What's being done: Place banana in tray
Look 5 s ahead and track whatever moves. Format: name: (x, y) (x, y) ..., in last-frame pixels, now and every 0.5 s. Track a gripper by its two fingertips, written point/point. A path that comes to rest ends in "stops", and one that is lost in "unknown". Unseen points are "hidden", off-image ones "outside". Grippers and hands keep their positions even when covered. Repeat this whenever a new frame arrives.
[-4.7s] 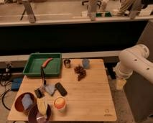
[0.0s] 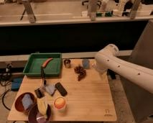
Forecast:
robot's right gripper: (102, 80)/(90, 67) (100, 78)/(88, 67) (99, 77)/(86, 67) (96, 77)/(83, 69) (85, 85)/(69, 79) (69, 93)/(50, 92) (56, 101)/(34, 106) (54, 99)/(32, 104) (52, 100)/(30, 105) (51, 102)/(30, 106) (50, 105)/(29, 109)

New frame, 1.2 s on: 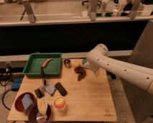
robot's right gripper: (97, 77)/(84, 67) (94, 80)/(79, 72) (79, 88)/(62, 84) (63, 97)/(42, 98) (55, 103)/(32, 108) (54, 99)/(33, 103) (51, 100)/(30, 104) (49, 103)/(30, 107) (49, 105)/(28, 110) (49, 108)/(28, 113) (48, 110)/(27, 114)

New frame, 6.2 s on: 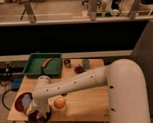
yellow banana: (42, 106) (42, 106) (42, 106) (42, 107) (41, 108) (40, 110) (40, 110) (38, 110) (38, 109) (39, 108) (38, 106)
purple bowl: (40, 114) (40, 114) (40, 114) (40, 114) (42, 113) (44, 112) (47, 111) stops
white paper cup: (60, 105) (60, 105) (60, 105) (60, 105) (60, 105) (62, 105) (68, 102) (77, 101) (78, 101) (77, 101) (77, 100)
orange round fruit: (60, 103) (60, 103) (60, 103) (60, 103) (60, 103) (61, 102) (67, 100) hidden hidden hidden hidden
robot's right gripper: (47, 112)/(27, 115) (47, 113)/(27, 116) (47, 114)/(27, 117) (46, 115)/(27, 117) (42, 115)/(32, 116) (44, 115)/(29, 115) (43, 114)/(28, 115) (39, 115)/(31, 115) (38, 115)/(31, 115) (41, 114)/(29, 115) (38, 111)/(33, 111)

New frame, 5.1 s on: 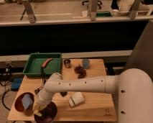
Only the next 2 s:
yellow banana: (38, 106) (38, 104) (39, 102) (39, 99) (40, 96)
robot's right gripper: (38, 111)/(34, 111) (39, 108)/(35, 108) (39, 106)/(35, 106) (39, 104)/(35, 104) (40, 100)/(36, 100)

